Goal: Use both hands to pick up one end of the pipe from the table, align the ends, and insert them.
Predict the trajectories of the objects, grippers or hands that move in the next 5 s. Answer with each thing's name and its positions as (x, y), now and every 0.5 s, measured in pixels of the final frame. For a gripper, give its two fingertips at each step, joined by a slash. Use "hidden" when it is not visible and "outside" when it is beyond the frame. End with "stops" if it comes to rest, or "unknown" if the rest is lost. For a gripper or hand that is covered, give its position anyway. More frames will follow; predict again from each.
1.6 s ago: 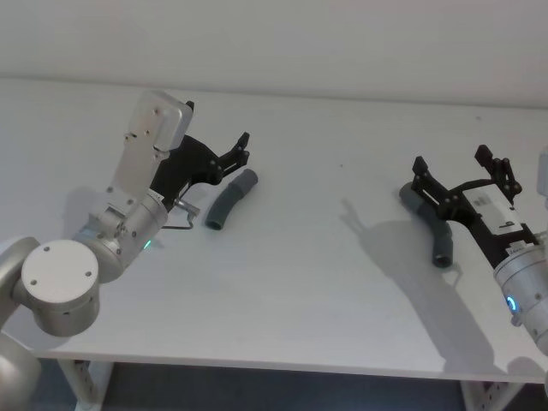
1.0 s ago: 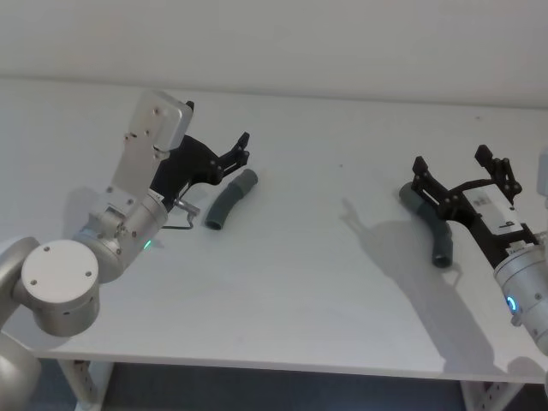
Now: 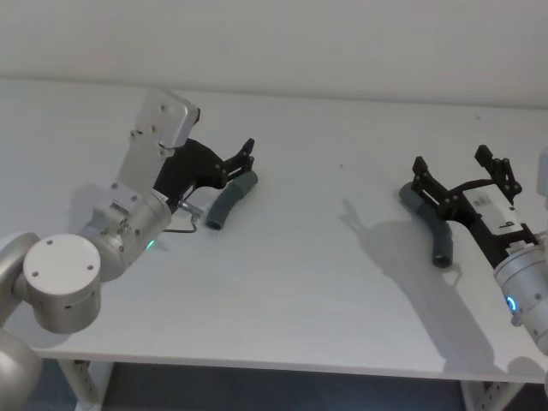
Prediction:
left gripper: (196, 110)/(251, 141) (200, 126)/(254, 155) (204, 142)/(257, 168) (207, 157)/(259, 181) (204, 166)/(255, 191) (203, 174)/(253, 199) (206, 178)/(254, 203) (210, 182)/(258, 206) (215, 186)/(258, 207) (223, 190)/(254, 206) (230, 193)/(247, 203)

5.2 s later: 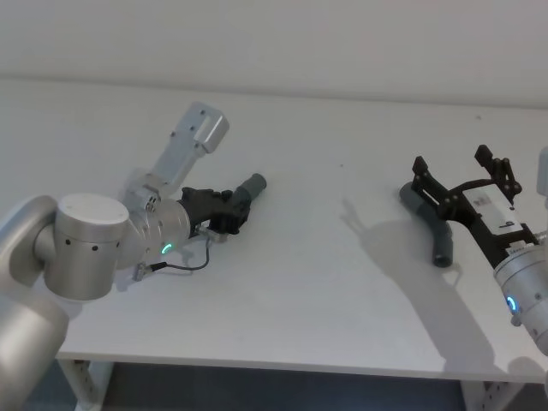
right gripper: (420, 159)/(482, 148) (420, 169)/(481, 153) (417, 193)/(474, 173) (411, 200)/(465, 180) (406, 206)/(459, 189) (404, 213)/(456, 198) (406, 214)/(457, 201) (408, 214)/(459, 202) (408, 218)/(459, 205) (408, 223)/(457, 210) (412, 224)/(450, 214)

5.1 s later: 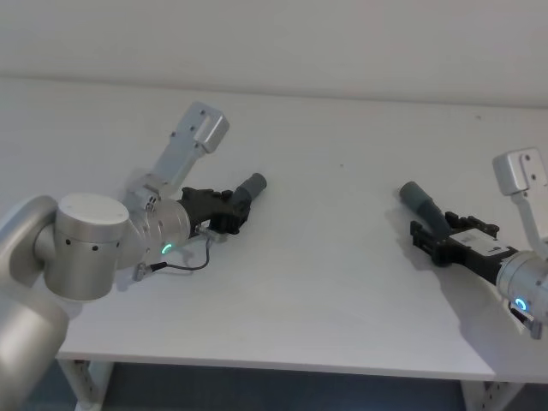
gray hose with white connector: (240, 196) (240, 196) (240, 196) (248, 178) (254, 165) (258, 155) (263, 145) (261, 146) (266, 150) (273, 153) (279, 157)
gray corrugated hose with socket: (432, 220) (429, 224) (429, 224) (431, 200) (431, 183) (429, 171) (428, 159) (422, 161) (417, 168) (412, 174) (408, 181)
left gripper: (231, 193)/(246, 203) (231, 193)/(246, 203) (231, 193)/(246, 203) (238, 175)/(252, 186) (243, 160)/(257, 174) (248, 148)/(260, 165) (253, 136)/(263, 156) (251, 136)/(260, 158) (256, 139)/(264, 161) (263, 142)/(270, 165) (269, 145)/(276, 168)
right gripper: (414, 223)/(448, 215) (423, 227)/(440, 218) (423, 227)/(440, 218) (426, 205)/(444, 194) (426, 190)/(445, 177) (425, 181)/(443, 163) (423, 171)/(441, 150) (418, 174)/(433, 150) (413, 180)/(427, 156) (408, 186)/(421, 163) (403, 193)/(416, 170)

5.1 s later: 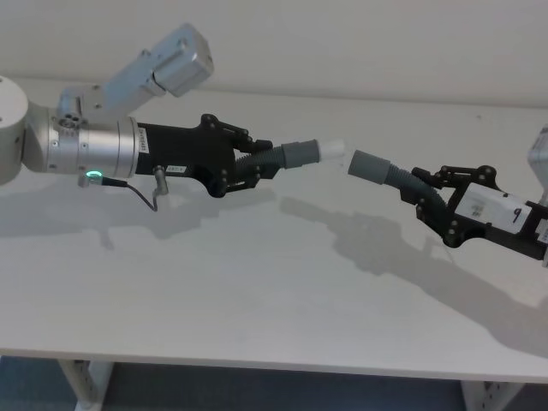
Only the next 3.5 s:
gray hose with white connector: (281, 158) (285, 161) (290, 165) (295, 168) (297, 171) (295, 181) stops
gray corrugated hose with socket: (407, 182) (408, 181) (408, 179) (408, 179) (408, 178) (409, 178) (406, 182) (372, 193)
left gripper: (271, 146)/(277, 169) (275, 150)/(281, 173) (281, 153)/(287, 177) (287, 156)/(292, 180) (288, 159)/(293, 183) (286, 170)/(290, 194) stops

